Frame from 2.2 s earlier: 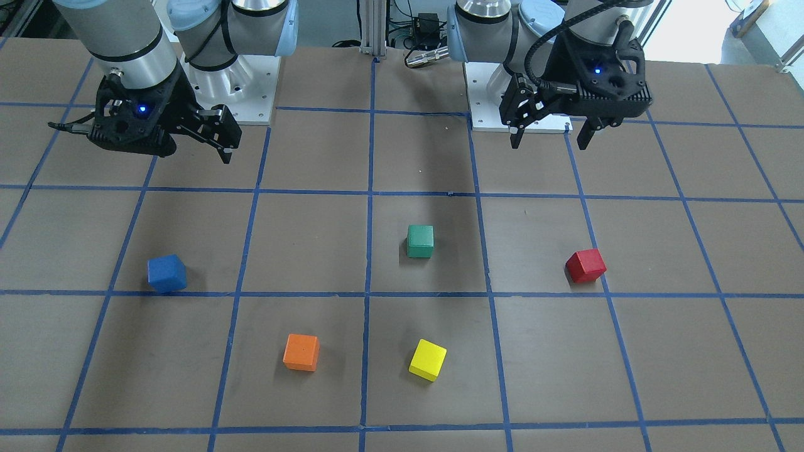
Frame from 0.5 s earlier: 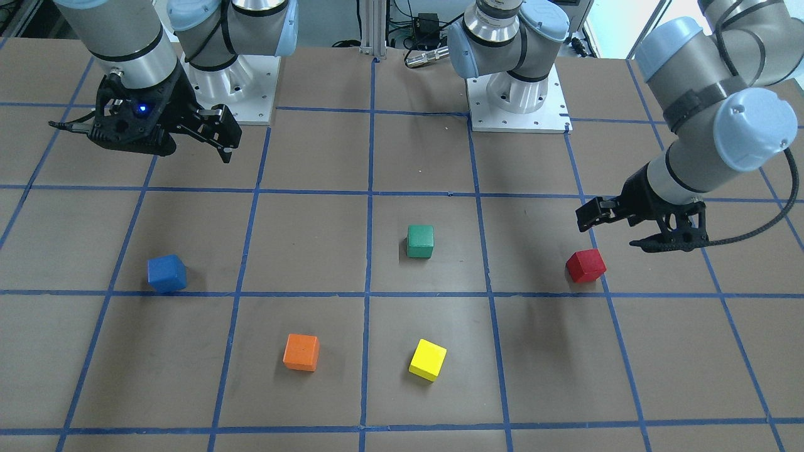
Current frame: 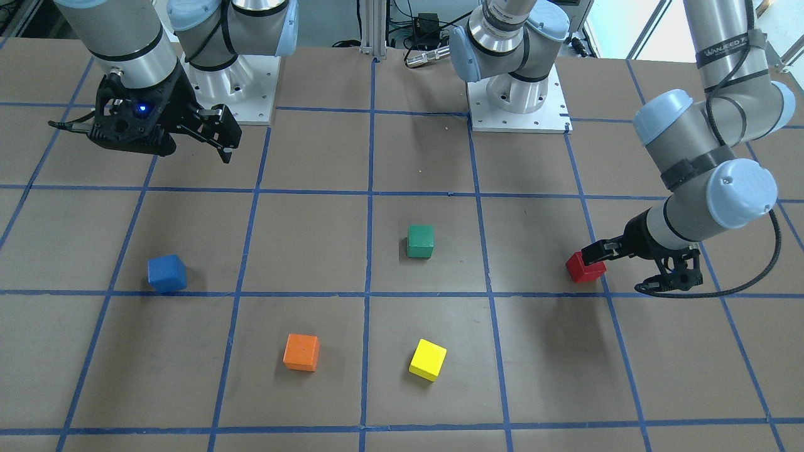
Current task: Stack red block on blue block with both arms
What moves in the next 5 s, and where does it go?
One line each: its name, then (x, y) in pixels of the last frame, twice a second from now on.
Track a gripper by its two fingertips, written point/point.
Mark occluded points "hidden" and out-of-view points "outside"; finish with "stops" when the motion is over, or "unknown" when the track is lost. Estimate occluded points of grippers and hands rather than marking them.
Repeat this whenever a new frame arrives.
red block: (585, 265) (585, 266) (587, 268) (571, 270) (499, 269) (426, 269) (387, 273) (379, 281) (370, 290) stops
robot's left gripper: (626, 252)/(586, 260) (612, 258)/(574, 264) (599, 261)/(575, 262) (595, 262)/(570, 262) (519, 257)/(491, 252) (424, 249)/(396, 245) (396, 276)/(369, 274) (383, 284)/(355, 281) (402, 268)/(353, 260) (505, 230)/(451, 217) (560, 163)/(502, 152)
robot's right gripper: (227, 159)/(169, 152) (227, 159)/(169, 153) (227, 158)/(169, 152) (227, 158)/(169, 152) (227, 158)/(169, 152) (225, 158)/(167, 152) (216, 158)/(156, 150) (218, 162)/(160, 154) (220, 164)/(162, 156) (228, 191)/(170, 184) (294, 238)/(237, 240)

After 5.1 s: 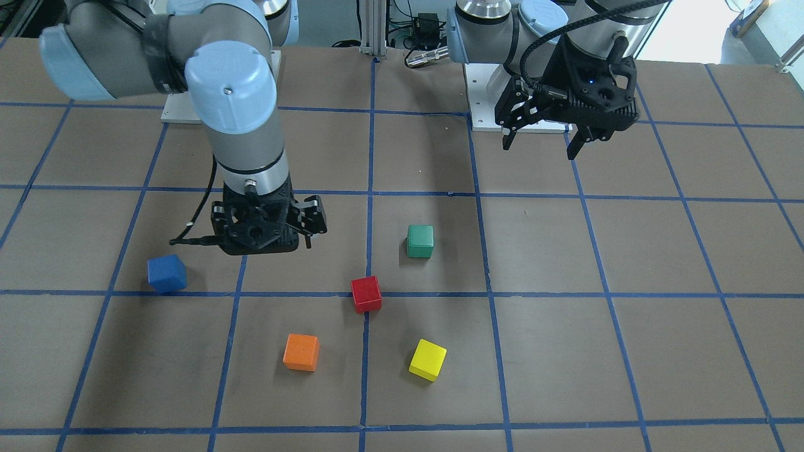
red block: (366, 294) (366, 294) (366, 294) (366, 294) (366, 293) (366, 293) (348, 289) (279, 276) (210, 263) (163, 258) (149, 260)
robot's left gripper: (564, 158)/(506, 149) (575, 149)/(517, 145) stops
robot's right gripper: (303, 242)/(246, 245) (355, 271)/(303, 280) (377, 283)/(330, 295) (383, 283)/(339, 295) (386, 284)/(342, 296) (380, 290)/(351, 297) (371, 282)/(344, 288) (304, 264)/(273, 266) (227, 255)/(196, 258) (171, 254)/(140, 260) (164, 255)/(134, 261)

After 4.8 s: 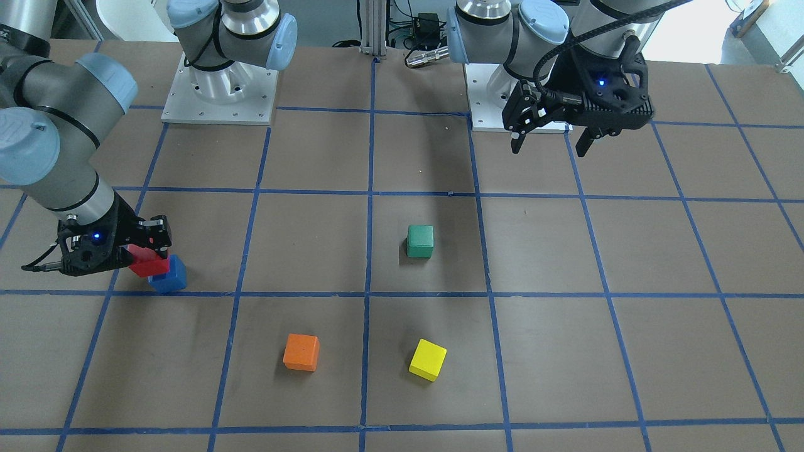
robot's right gripper: (164, 255)/(134, 261) (165, 256)/(135, 262) (167, 257)/(137, 263) (168, 257)/(138, 264) (170, 256)/(136, 264) (170, 254)/(128, 262) (164, 221)/(109, 227) (174, 178)/(118, 173) (228, 173)/(172, 165) (230, 159)/(171, 152) (233, 149)/(174, 143)

